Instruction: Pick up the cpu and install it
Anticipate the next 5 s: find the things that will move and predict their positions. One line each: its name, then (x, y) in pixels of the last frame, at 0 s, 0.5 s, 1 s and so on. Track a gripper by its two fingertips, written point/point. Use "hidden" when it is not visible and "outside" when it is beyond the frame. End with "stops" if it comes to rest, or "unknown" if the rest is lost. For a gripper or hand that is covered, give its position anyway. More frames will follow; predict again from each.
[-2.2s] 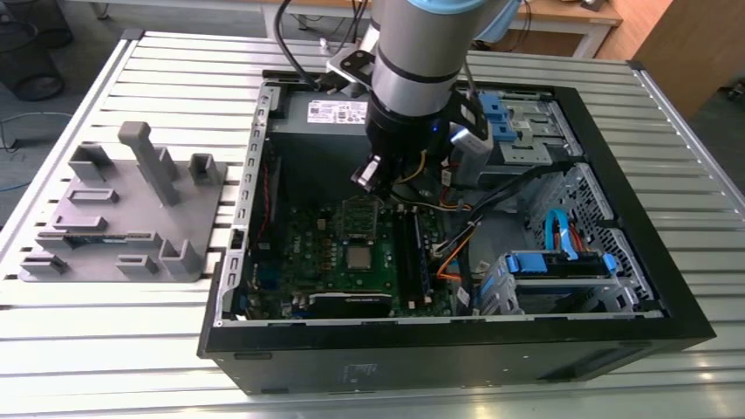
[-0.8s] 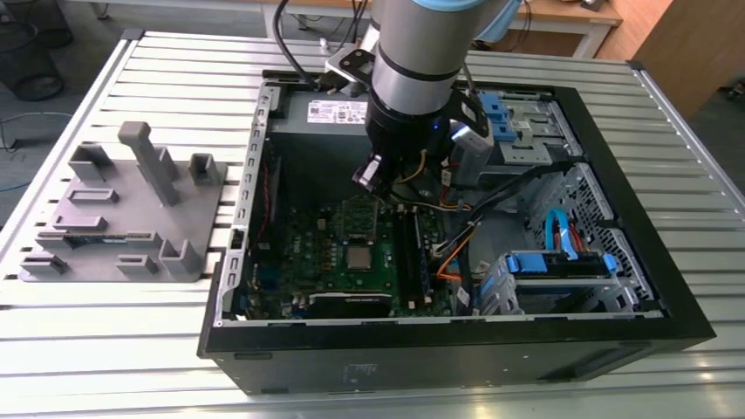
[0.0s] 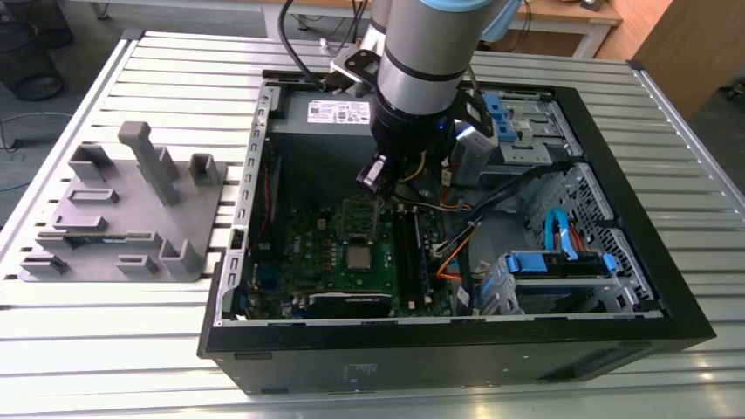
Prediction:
gripper: (391, 206)/(390, 206) (391, 207)/(390, 207) (391, 208)/(390, 208) (391, 209)/(391, 209) (391, 210)/(390, 210) (391, 212)/(390, 212) (390, 214)/(390, 215) (391, 217)/(390, 217) (391, 220)/(390, 220) stops

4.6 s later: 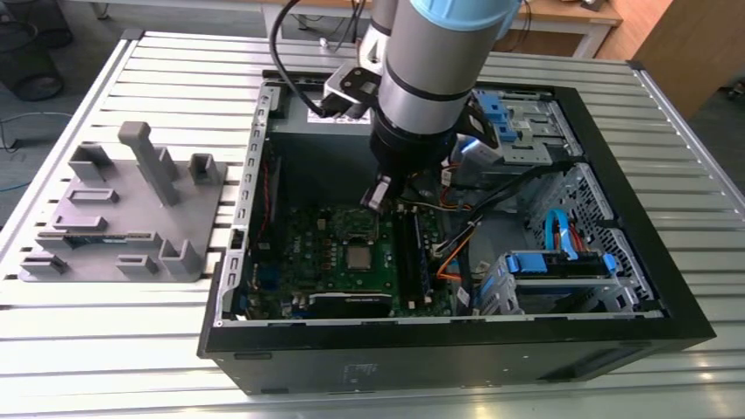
metal CPU socket cover: (360, 227) (360, 230) (360, 232) (360, 235) (359, 253) stops
gripper: (391, 223)/(390, 224) (391, 226)/(390, 227) (391, 228)/(390, 229) (391, 231)/(391, 231) (391, 232)/(391, 232) (391, 232)/(391, 233) (391, 232)/(391, 232) (390, 232)/(390, 232) (384, 233)/(384, 234) (376, 237)/(376, 237) (375, 240)/(375, 241)

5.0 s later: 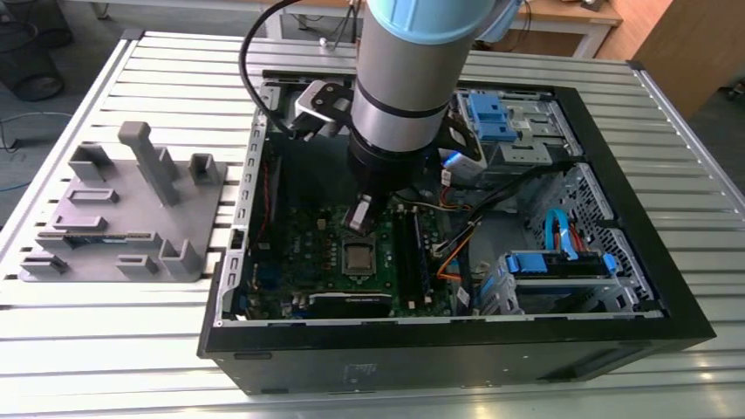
gripper: (375, 240)/(375, 241) (375, 240)/(375, 241) (375, 238)/(375, 239) (375, 237)/(375, 237) (376, 236)/(375, 236) (375, 234)/(375, 235) (375, 234)/(375, 234) (375, 230)/(375, 230) (376, 226)/(376, 226) (382, 224)/(382, 225) (388, 223)/(388, 223)

